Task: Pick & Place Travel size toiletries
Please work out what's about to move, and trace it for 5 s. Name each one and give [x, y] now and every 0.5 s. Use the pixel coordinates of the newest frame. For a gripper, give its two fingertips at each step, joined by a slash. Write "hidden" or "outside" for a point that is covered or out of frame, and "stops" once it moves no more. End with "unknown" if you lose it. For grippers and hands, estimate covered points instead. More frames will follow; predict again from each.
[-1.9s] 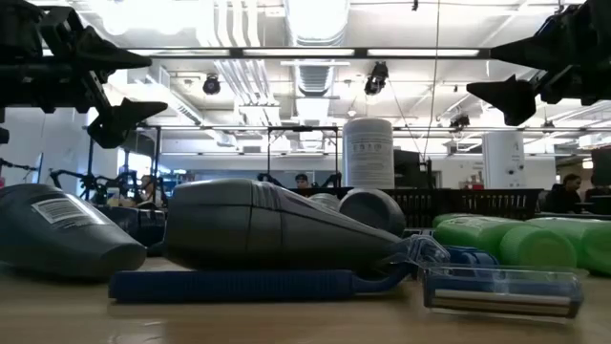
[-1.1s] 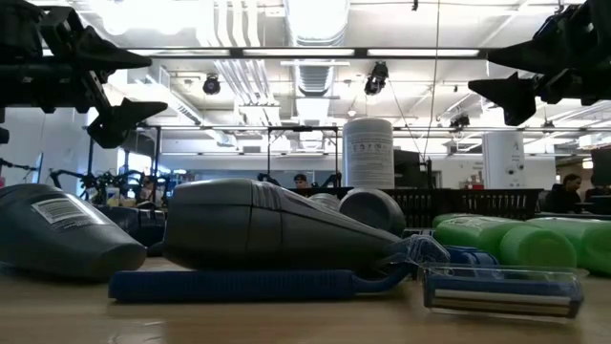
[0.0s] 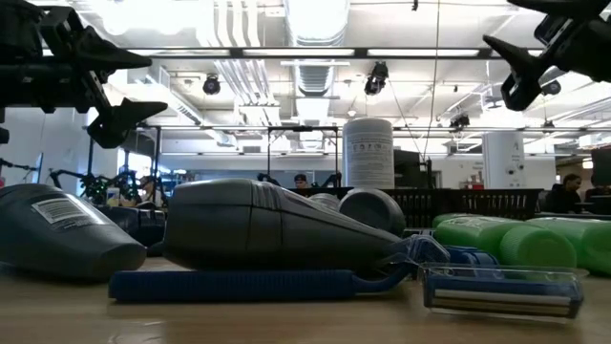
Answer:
green travel bottle: [587, 244] [587, 244] [587, 244] [587, 244] [587, 244] [588, 244] [590, 244] [571, 190] [514, 134] [488, 178] hidden
robot's right gripper: [500, 7]/[479, 43] [493, 54]/[476, 92] outside/[480, 40] outside/[541, 47] [553, 77]/outside [513, 187]/outside [549, 255]/outside [592, 225]/outside [501, 141]/[518, 147] [478, 182]/[496, 190] [461, 169]/[495, 187]

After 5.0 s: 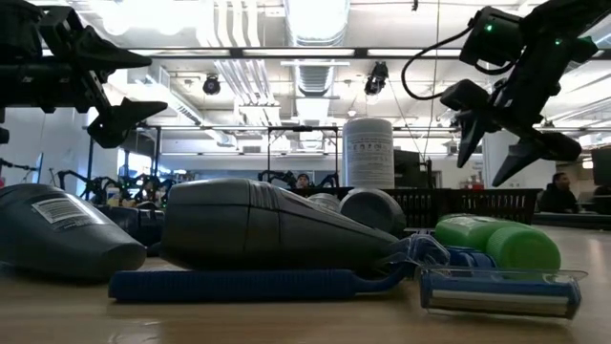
black plastic basket: [492, 211] [494, 211] [497, 211] [497, 211] [497, 211] [507, 212] [509, 212] [504, 212] [504, 212] [500, 212] [490, 211]
robot's right gripper: [461, 169]/[495, 187] [462, 170]/[512, 195] [457, 168]/[513, 179] [527, 154]/[593, 157] [549, 203]/[587, 208] [524, 212]/[533, 214] [488, 203]/[503, 207] [468, 179]/[499, 188] [557, 166]/[580, 175] [562, 211]/[570, 212] [536, 187]/[559, 192]

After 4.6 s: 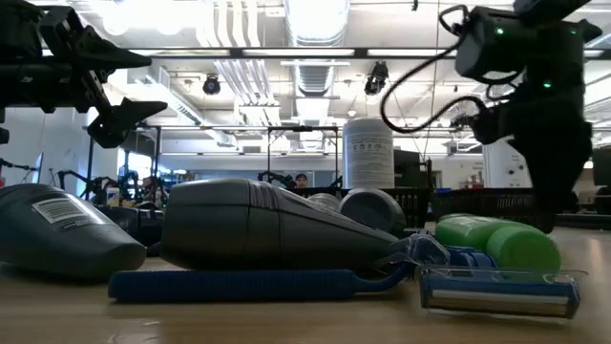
green travel bottle: [472, 228] [472, 228] [472, 228] [476, 228] [519, 214] [512, 132] [487, 162] hidden hidden hidden hidden
green travel bottle: [497, 245] [497, 245] [497, 245] [497, 245] [497, 245] [497, 245] [497, 245] [497, 245] [497, 245] [531, 248] [564, 252]
robot's right gripper: [545, 208]/[557, 210] [541, 180]/[576, 188] [457, 185]/[535, 209] [432, 241]/[505, 247] [506, 226]/[530, 225] [510, 103]/[529, 115] [461, 161]/[483, 173] [444, 139]/[478, 162] [450, 145]/[520, 178] [461, 217]/[552, 231] [504, 230]/[607, 237]

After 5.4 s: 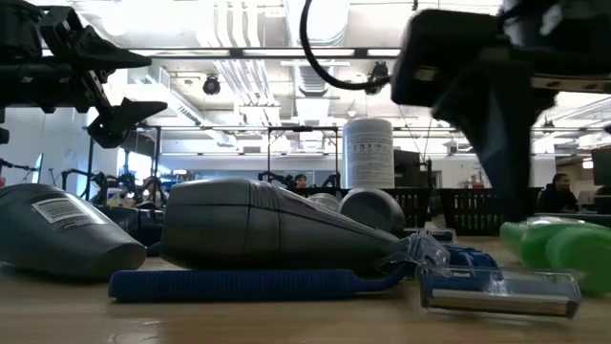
green travel bottle: [567, 252] [595, 247] [562, 216] [515, 179] [469, 142] hidden hidden hidden hidden hidden hidden
robot's left gripper: [163, 119]/[149, 79] [163, 119]/[149, 78] [163, 119]/[149, 78] [163, 119]/[149, 79] [163, 119]/[149, 79] [163, 119]/[149, 79] [162, 115]/[154, 65] [163, 122]/[164, 77] [128, 145]/[129, 109] [136, 151]/[114, 135] [165, 190]/[152, 183]
robot's right gripper: [514, 214]/outside [531, 246]/outside [588, 275]/outside [520, 180]/[549, 187] [457, 149]/[477, 156] [465, 175]/[487, 180] [450, 178]/[490, 187] [415, 121]/[460, 143] [418, 121]/[463, 143] [440, 129]/[483, 147] [450, 132]/[486, 148]

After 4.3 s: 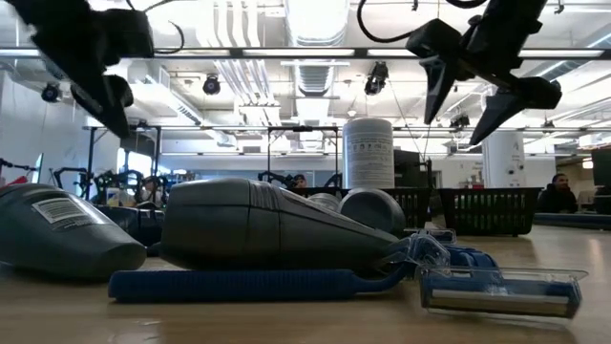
dark blue toiletry tube: [136, 227] [136, 227] [136, 227] [136, 227] [209, 115] [219, 180] hidden hidden hidden hidden hidden
robot's left gripper: [132, 141]/[115, 112] [151, 173]/[134, 161] [169, 227]/[159, 230] [165, 235]/[163, 236] [240, 124]/[252, 116] [235, 184]/[249, 180] [255, 156]/[272, 138] [240, 152]/[232, 135] [279, 165]/[289, 142] [292, 201]/[307, 194] [293, 224]/[314, 224]
robot's right gripper: [428, 125]/[471, 144] [447, 131]/[487, 148] [452, 136]/[484, 150] [453, 136]/[485, 150] [452, 134]/[480, 146] [449, 133]/[476, 144] [449, 133]/[475, 144] [443, 132]/[482, 147] [482, 149]/[522, 160] [494, 149]/[518, 158] [493, 150]/[512, 157]

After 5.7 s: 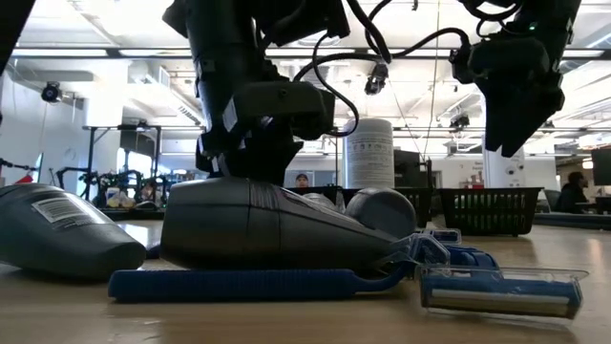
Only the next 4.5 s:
gray bottle with barcode label: [55, 233] [57, 233] [57, 233] [52, 234] [53, 234] [55, 233] [55, 233] [82, 220] [166, 179] [250, 139]
robot's left gripper: [281, 236]/[294, 233] [249, 111]/[263, 105] [249, 156]/[263, 152] [236, 188]/[257, 183] [287, 126]/[295, 106] [198, 77]/[155, 23] [132, 170]/[14, 153] [123, 247]/outside [105, 247]/[23, 254] [223, 148]/[235, 130]
robot's right gripper: [490, 150]/[506, 156] [472, 122]/[491, 137] [468, 123]/[493, 138] [468, 130]/[500, 145] [470, 131]/[499, 145] [477, 130]/[502, 146] [478, 131]/[502, 147] [480, 134]/[501, 148] stops

